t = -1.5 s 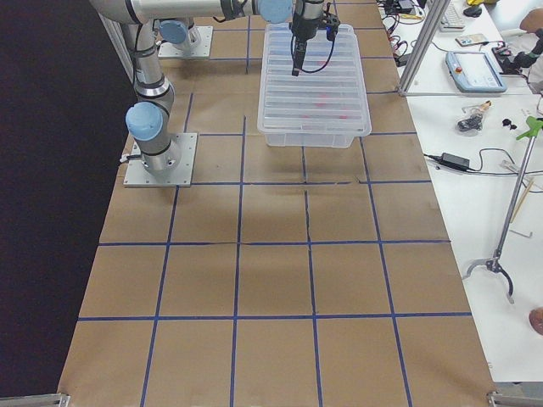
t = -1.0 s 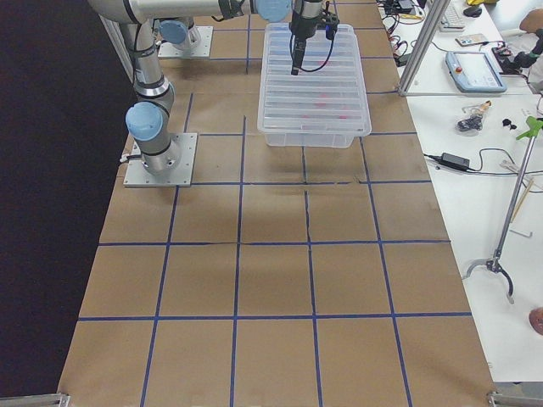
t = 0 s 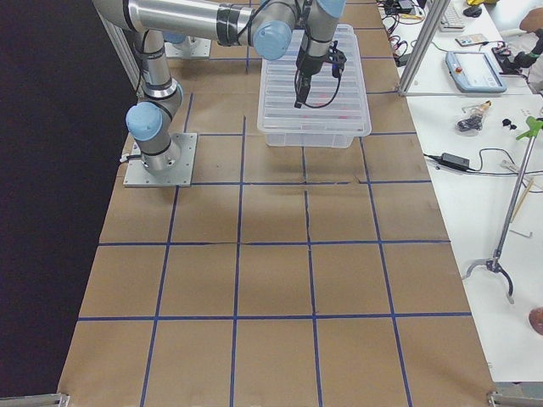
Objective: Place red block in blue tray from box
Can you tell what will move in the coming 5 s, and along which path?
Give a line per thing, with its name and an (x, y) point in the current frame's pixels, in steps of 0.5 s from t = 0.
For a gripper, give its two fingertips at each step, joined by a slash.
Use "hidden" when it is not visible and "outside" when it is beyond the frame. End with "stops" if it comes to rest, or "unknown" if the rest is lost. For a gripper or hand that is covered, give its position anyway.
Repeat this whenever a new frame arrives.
clear plastic box lid: (312, 75) (312, 75) (312, 75) (313, 86) (313, 97) (314, 109) (314, 118) stops
robot's left gripper: outside outside outside outside outside outside outside outside outside outside (308, 12)/(288, 15)
robot's right gripper: (299, 99)/(297, 119) (296, 122)/(295, 142) (294, 128)/(293, 147) (295, 136)/(297, 156) (294, 151)/(296, 171) (294, 167)/(298, 188) (292, 176)/(296, 198) (297, 165)/(300, 186) (298, 111)/(295, 130) (296, 66)/(290, 84) (293, 61)/(288, 77)

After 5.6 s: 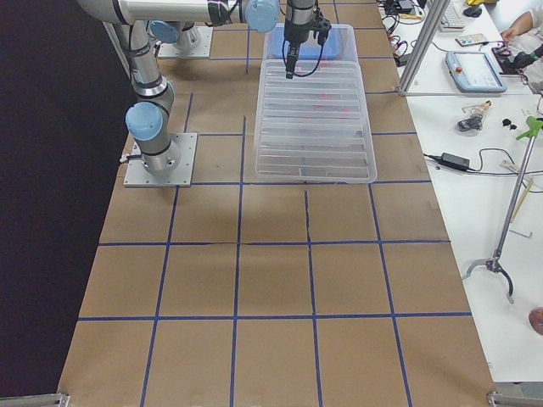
robot's left gripper: (314, 35)/(295, 37) (310, 54)/(291, 55) (304, 67)/(286, 67) (301, 74)/(288, 73) (305, 59)/(297, 60) (315, 23)/(307, 25) (315, 8)/(308, 9) (307, 19)/(300, 19) (301, 32)/(295, 32) (304, 37)/(295, 36) (311, 23)/(294, 24)
robot's right gripper: (293, 61)/(289, 78) (292, 61)/(289, 78) (292, 61)/(289, 79) (292, 62)/(289, 79) (292, 62)/(289, 79) (292, 62)/(289, 79) (293, 62)/(290, 79) (296, 71)/(294, 89) (296, 114)/(296, 135) (298, 172)/(300, 195) (299, 190)/(300, 214)

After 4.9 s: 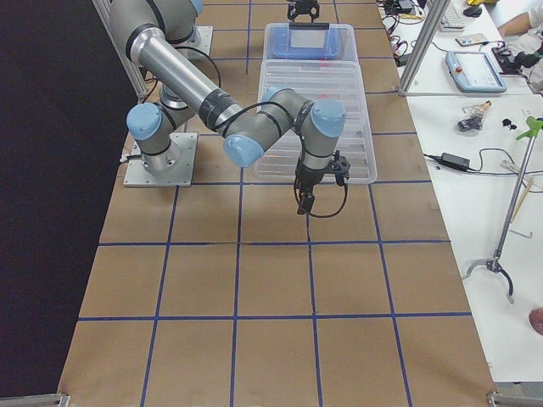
clear plastic box lid: (314, 118) (314, 117) (315, 116) (315, 109) (315, 102) (314, 95) (313, 89) (312, 81) (311, 75) stops
robot's left gripper: (311, 26)/(294, 27) (311, 4)/(293, 5) outside outside outside outside stops
robot's right gripper: (299, 189)/(301, 213) (298, 190)/(298, 214) (295, 183)/(295, 207) (297, 175)/(297, 199) (296, 163)/(298, 186) (295, 151)/(297, 173) (296, 139)/(299, 161) (297, 127)/(300, 148) (299, 123)/(302, 143) (301, 92)/(302, 111) (298, 62)/(296, 79)

